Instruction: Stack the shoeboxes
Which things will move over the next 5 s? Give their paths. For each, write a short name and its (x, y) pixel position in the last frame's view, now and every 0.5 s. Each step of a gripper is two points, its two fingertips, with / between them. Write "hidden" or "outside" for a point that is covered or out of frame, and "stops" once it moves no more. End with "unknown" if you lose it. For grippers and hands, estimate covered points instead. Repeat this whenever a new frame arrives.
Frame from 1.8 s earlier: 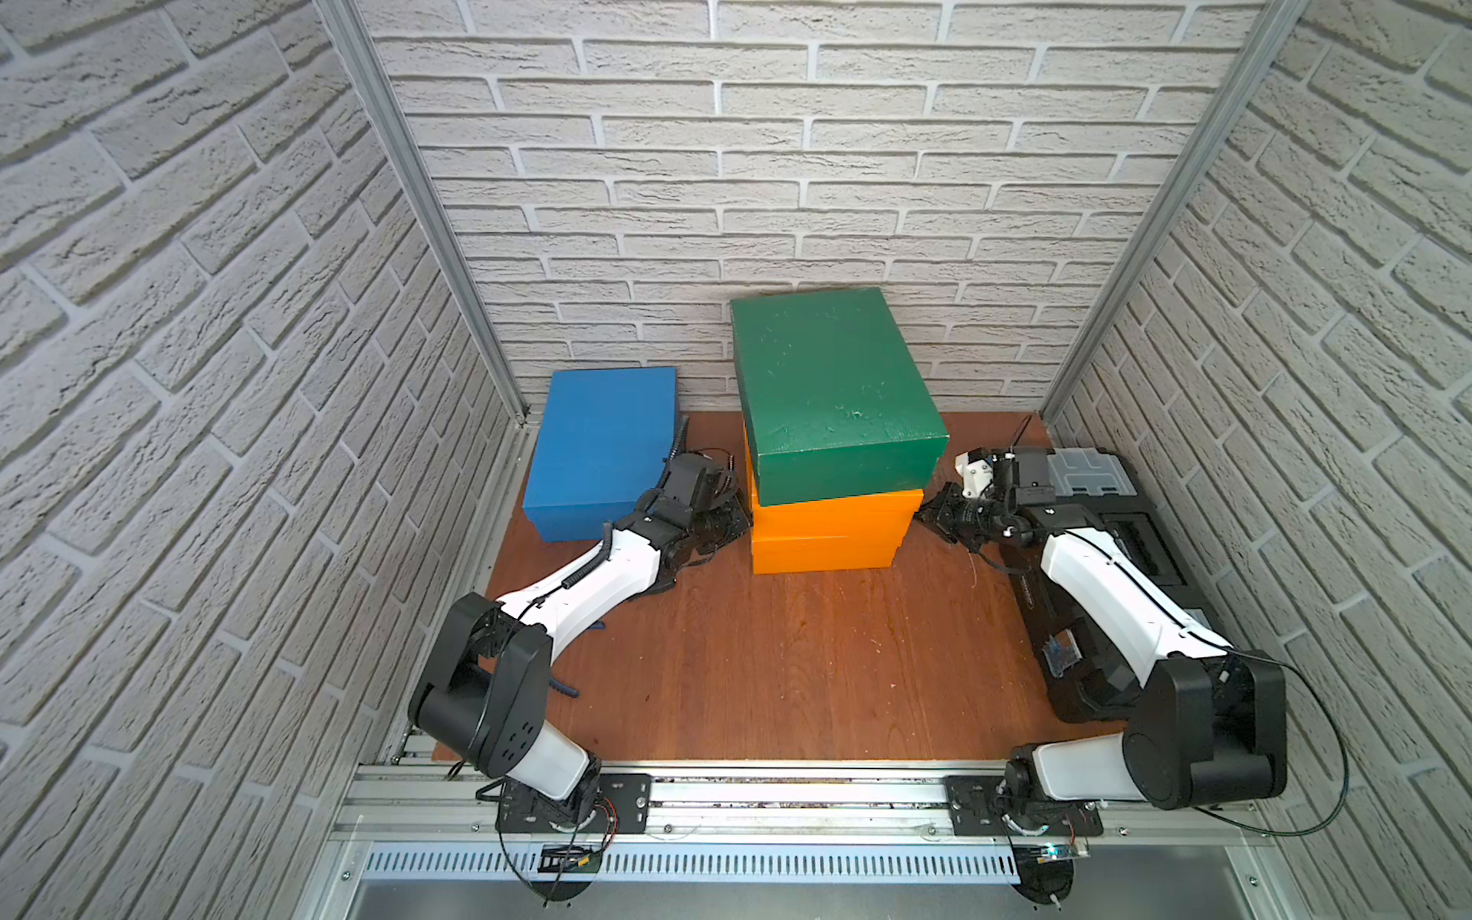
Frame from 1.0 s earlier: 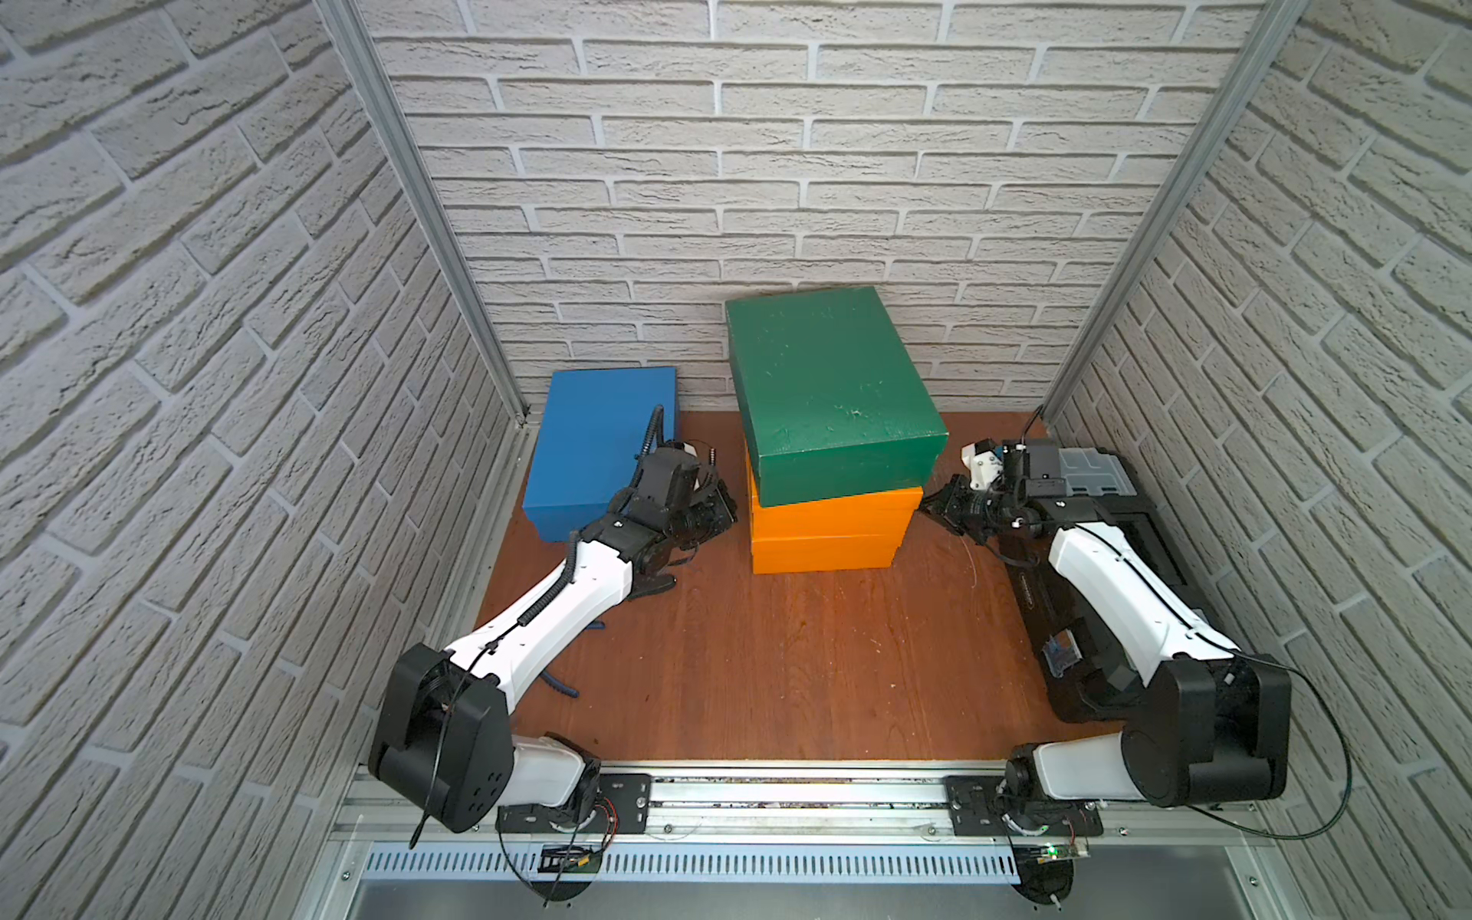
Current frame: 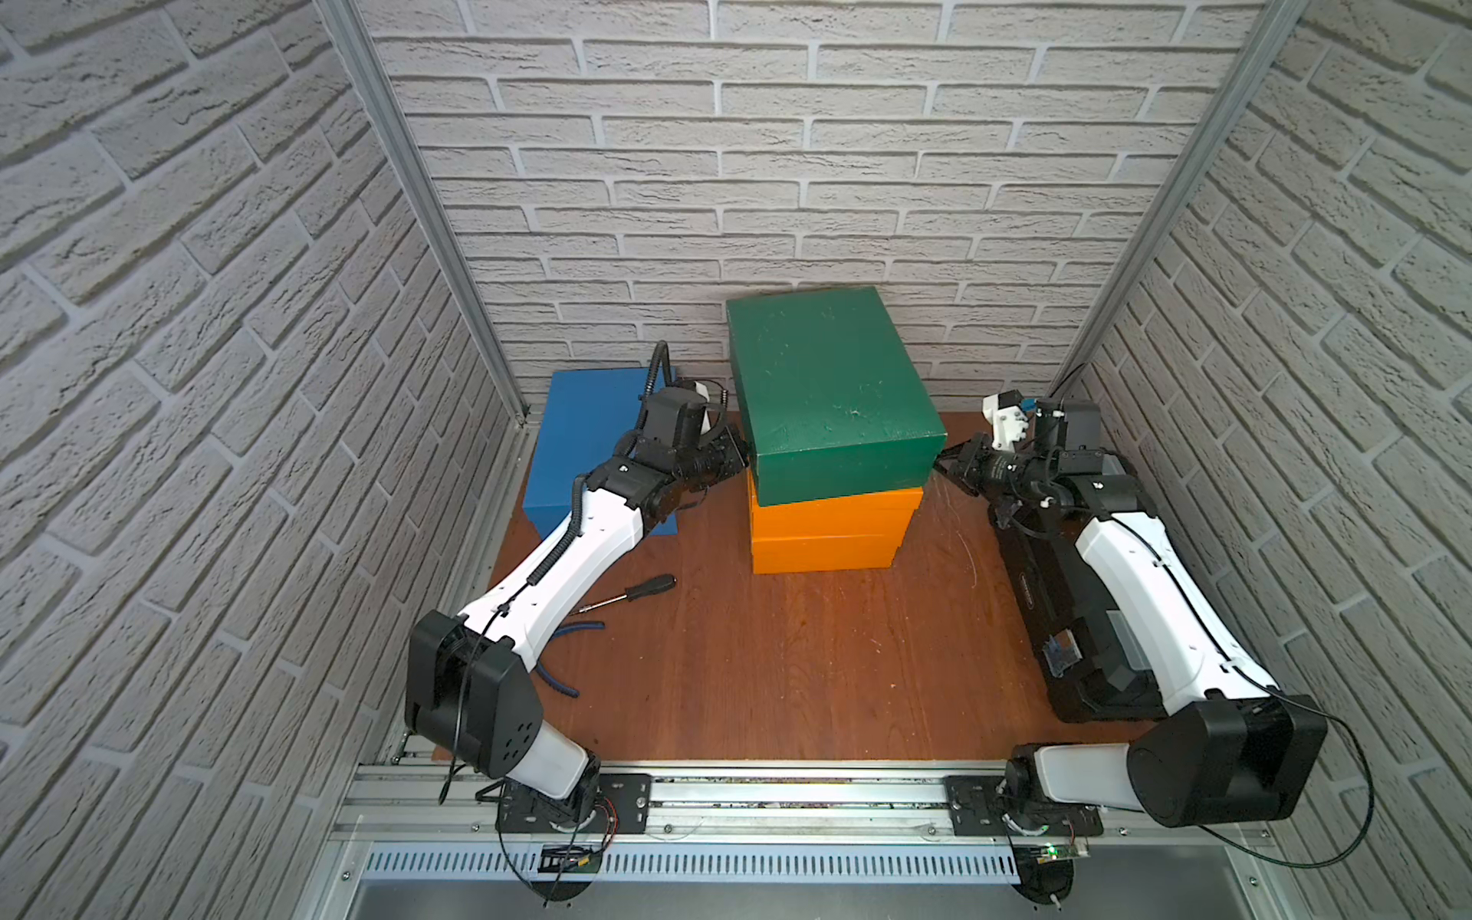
robot's left gripper: (745, 447)/(747, 447) (750, 436)/(751, 436) (746, 435)/(747, 434) (741, 445)/(742, 444) (729, 444)/(730, 444) (745, 451)/(746, 450) (751, 450)/(753, 449) (726, 448)/(728, 447) (721, 472)/(722, 471) stops

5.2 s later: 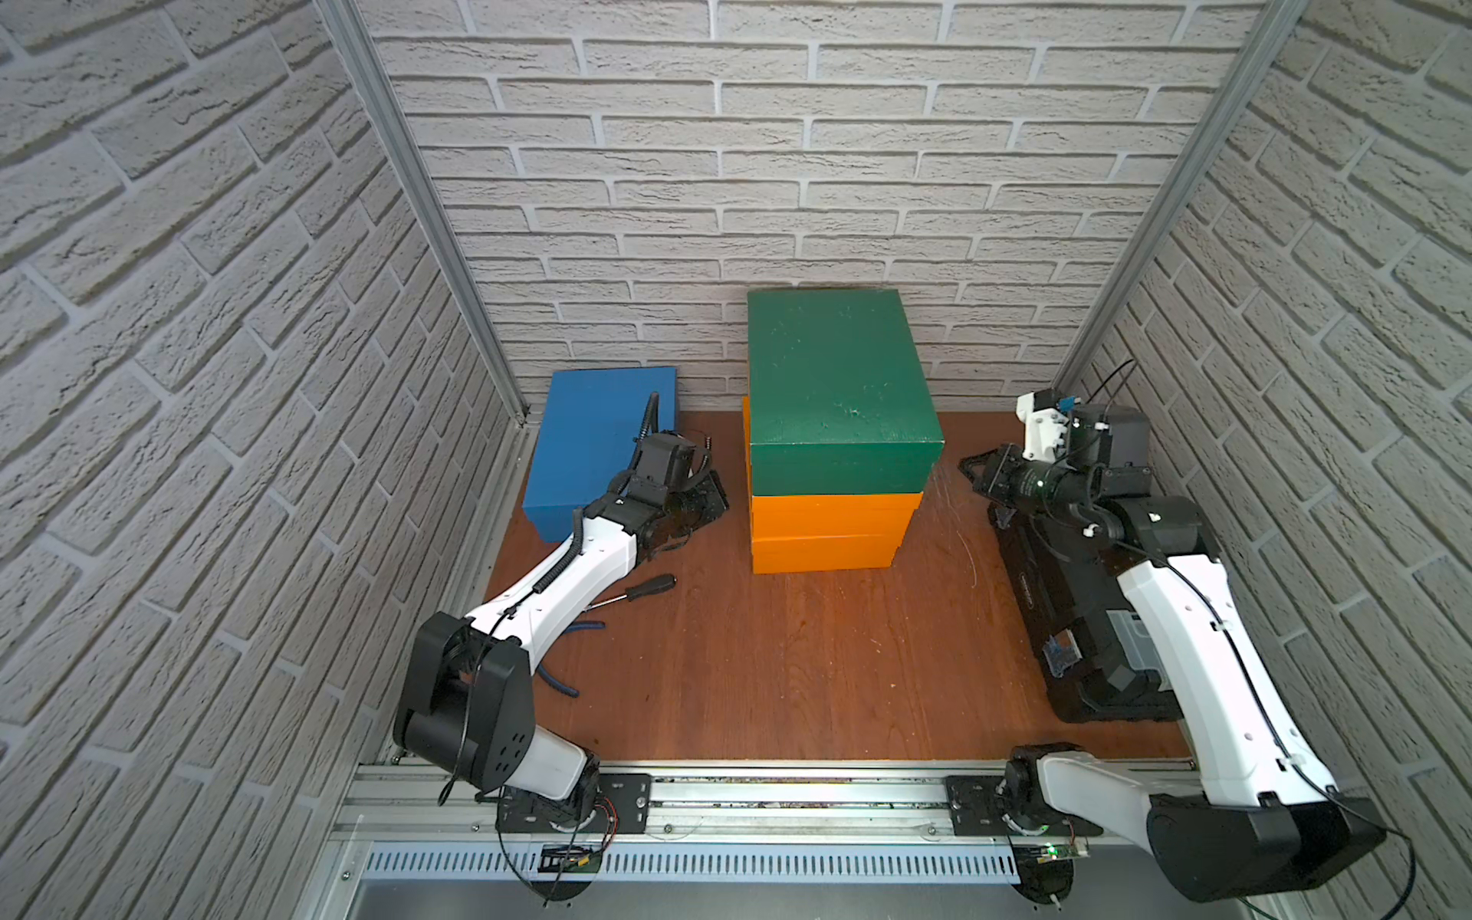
robot's left gripper: (722, 498)/(723, 498) (735, 524)/(736, 523) (739, 527)/(740, 527) (737, 530)/(739, 529) (709, 484)/(710, 484) (564, 482)/(593, 457) (521, 498)/(562, 457) (523, 478)/(565, 443) (523, 455)/(567, 426) (586, 439)/(591, 436) (608, 465)/(610, 464)
robot's right gripper: (961, 464)/(962, 465) (986, 459)/(987, 460) (976, 483)/(977, 483) (939, 509)/(940, 510) (970, 458)/(972, 458) (886, 428)/(888, 428) (639, 489)/(655, 476) (595, 531)/(626, 508) (615, 505)/(659, 491) (622, 511)/(658, 501) (638, 516)/(678, 507)

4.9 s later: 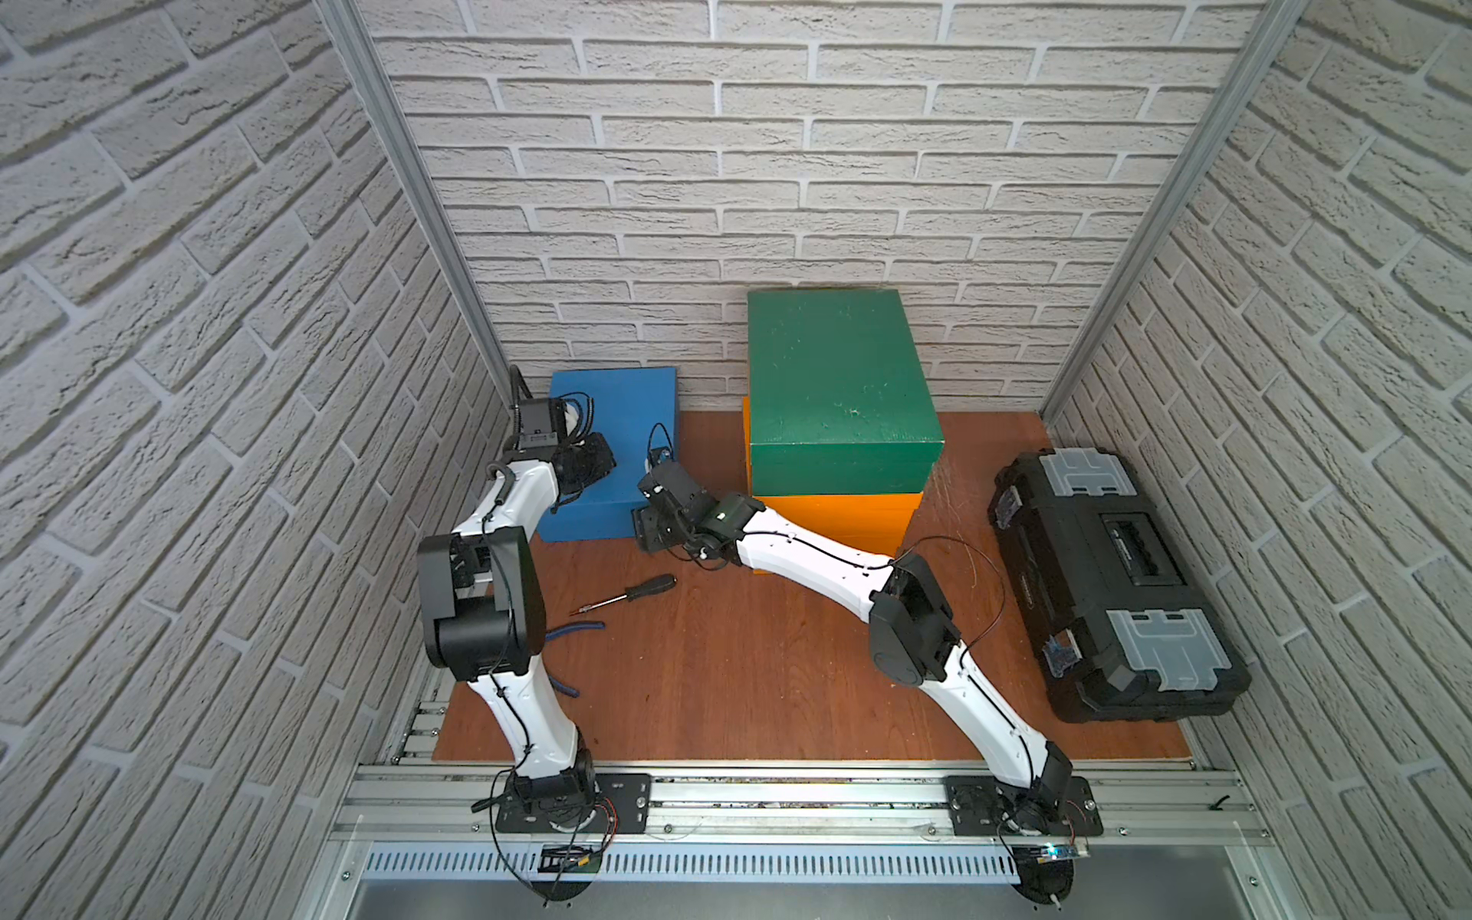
blue shoebox base: (607, 458) (607, 458) (607, 458) (607, 458) (607, 458) (607, 458) (607, 458) (609, 461) (617, 473) (623, 483) (623, 483)
blue shoebox lid: (605, 442) (605, 442) (605, 442) (605, 442) (605, 442) (605, 442) (605, 442) (607, 445) (614, 458) (621, 469) (621, 469)
robot's left gripper: (607, 462)/(610, 460) (614, 485)/(616, 484) (616, 499)/(619, 497) (527, 442)/(576, 414) (530, 473)/(572, 445) (518, 472)/(564, 448) (527, 483)/(571, 457) (536, 494)/(578, 464) (546, 512)/(588, 480) (549, 522)/(591, 489) (546, 505)/(589, 472)
robot's right gripper: (637, 521)/(674, 511) (633, 499)/(676, 491) (636, 509)/(681, 500) (622, 486)/(675, 477) (634, 493)/(684, 488) (633, 489)/(682, 487) (631, 492)/(678, 492) (638, 494)/(680, 495) (651, 511)/(693, 510) (654, 522)/(699, 521) (651, 520)/(704, 514)

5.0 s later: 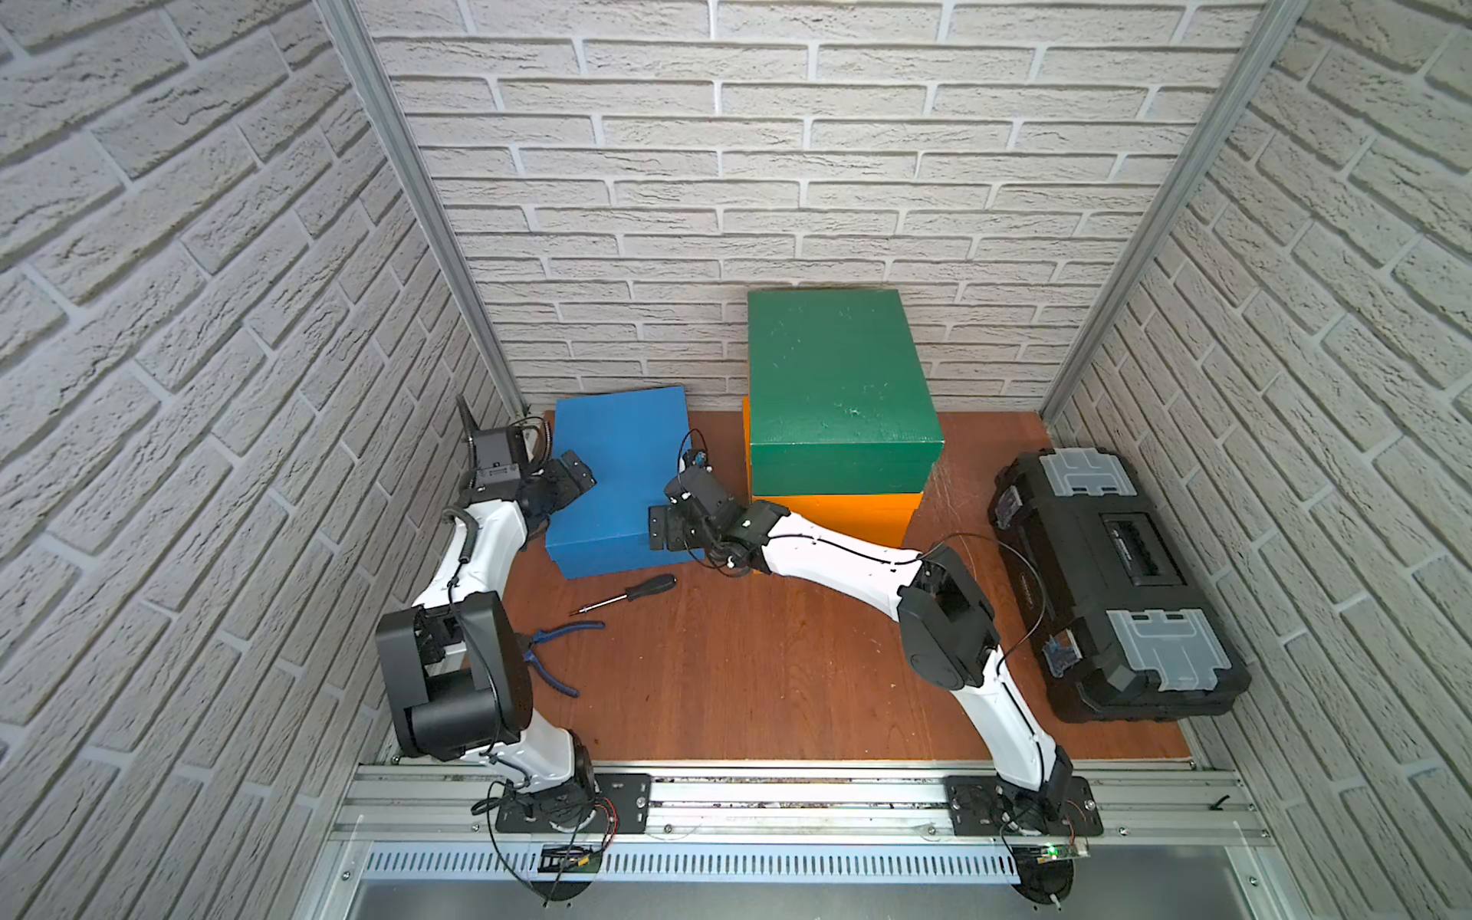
blue shoebox base: (623, 483) (623, 483) (623, 483) (623, 483) (621, 483) (621, 478) (616, 478) (607, 469) (600, 458) (595, 443) (595, 427)
blue shoebox lid: (621, 469) (621, 469) (621, 469) (621, 469) (621, 469) (619, 465) (614, 465) (605, 453) (598, 439) (591, 421) (590, 398)
robot's left gripper: (546, 505)/(589, 472) (540, 480)/(584, 450) (545, 497)/(587, 467) (553, 493)/(592, 463) (559, 491)/(595, 460) (559, 489)/(592, 461) (553, 490)/(584, 460) (538, 473)/(569, 441) (528, 462)/(559, 430) (520, 455)/(548, 425) (509, 431)/(534, 402)
robot's right gripper: (651, 520)/(704, 514) (645, 492)/(699, 488) (654, 488)/(707, 485) (646, 491)/(697, 494) (648, 490)/(694, 494) (658, 483)/(690, 488) (657, 477)/(686, 481) (651, 467)/(679, 470) (649, 451)/(676, 454) (648, 437)/(675, 438) (651, 419)/(679, 419)

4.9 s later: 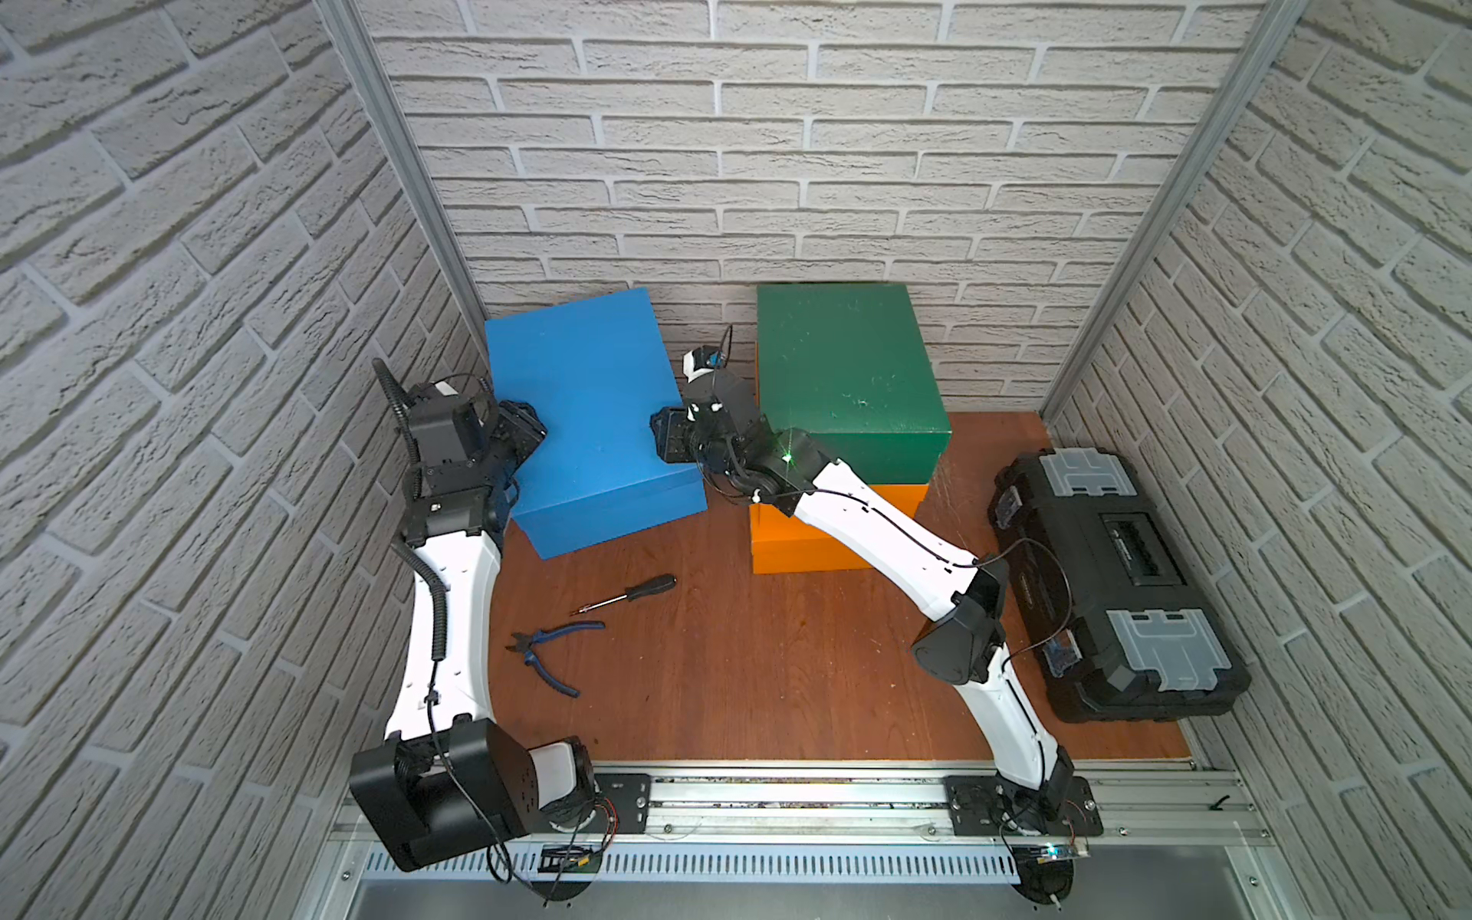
blue shoebox base: (593, 430) (603, 414) (647, 536) (654, 533) (660, 531) stops
blue shoebox lid: (589, 405) (593, 373) (617, 445) (632, 468) (648, 488) (655, 498) (657, 503) (661, 503) (666, 504) stops
robot's left gripper: (510, 436)/(535, 407) (510, 411)/(535, 381) (541, 490)/(564, 462) (550, 505)/(574, 478) (579, 512)/(604, 487) (586, 517)/(616, 491) (585, 520)/(626, 487) (587, 510)/(630, 477) (591, 509)/(634, 476) stops
robot's right gripper: (649, 422)/(677, 423) (659, 398)/(687, 398) (669, 459)/(692, 457) (676, 480)/(697, 479) (700, 495)/(719, 495) (706, 506)/(731, 507) (700, 518)/(732, 518) (690, 537)/(735, 536) (686, 547)/(742, 541) (683, 538)/(740, 532) (692, 559)/(749, 551)

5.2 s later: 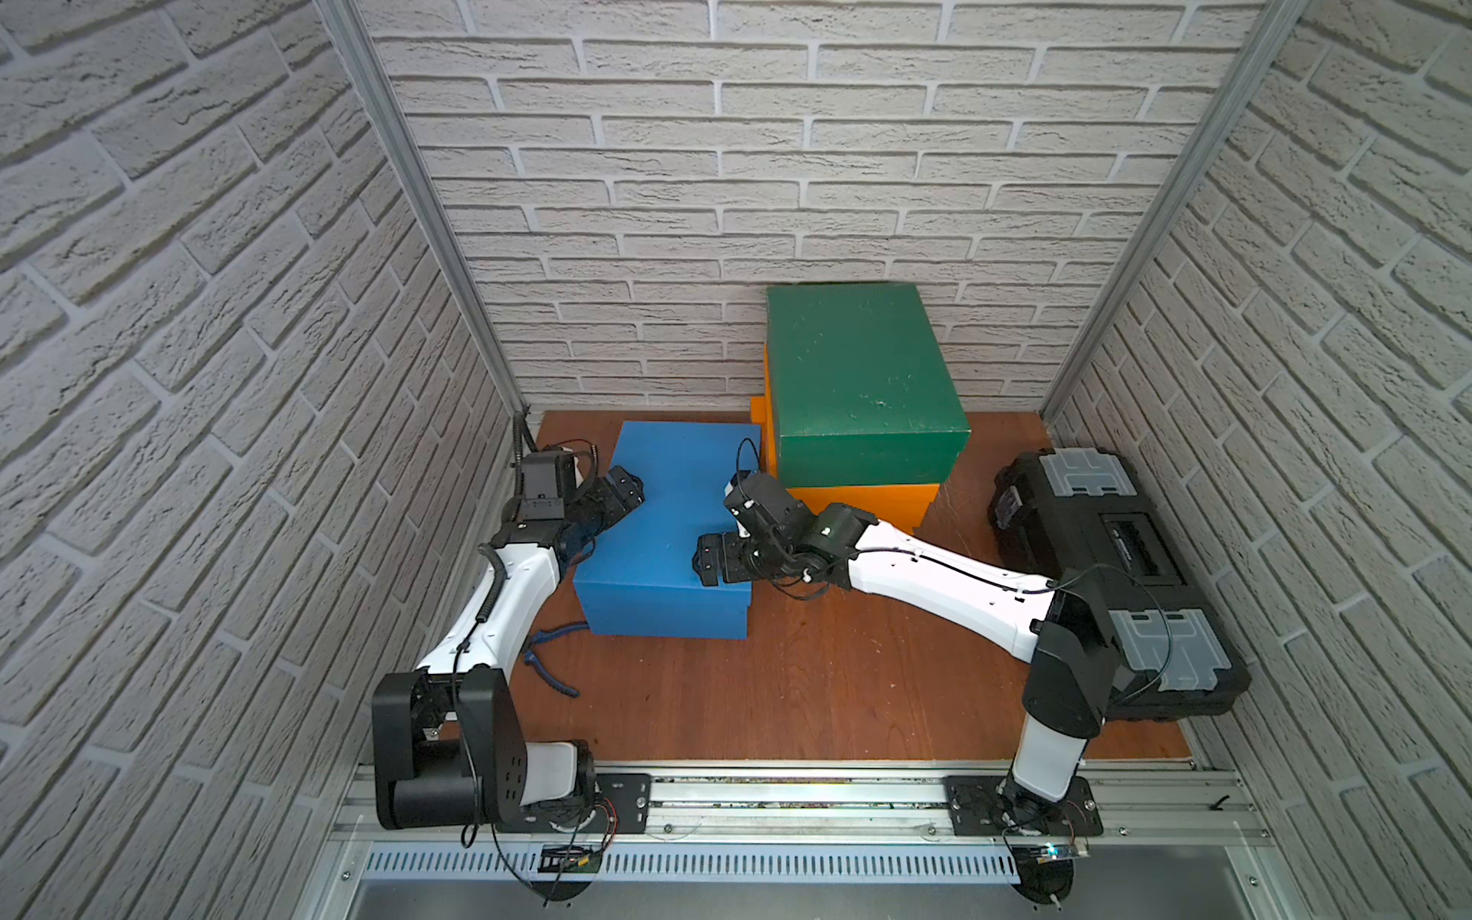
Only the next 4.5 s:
blue shoebox base: (674, 534) (674, 531) (674, 529) (676, 521) (676, 522) (670, 526) (662, 530) (652, 533) (637, 531) (637, 534)
blue shoebox lid: (676, 513) (676, 511) (674, 511) (676, 503) (676, 503) (669, 507) (660, 512) (649, 513) (630, 504) (628, 524)
robot's left gripper: (601, 517)/(641, 484) (601, 520)/(641, 488) (600, 519)/(638, 487) (604, 506)/(638, 475) (606, 508)/(640, 477) (597, 516)/(633, 482) (582, 548)/(615, 507) (583, 536)/(614, 494) (545, 530)/(587, 487) (536, 548)/(576, 504)
robot's right gripper: (694, 564)/(750, 558) (693, 570)/(748, 567) (692, 562)/(741, 564) (688, 556)/(737, 560) (689, 560)/(740, 563) (688, 561)/(740, 565) (682, 545)/(731, 551) (682, 540)/(730, 547) (673, 528)/(718, 536) (670, 529)/(716, 535)

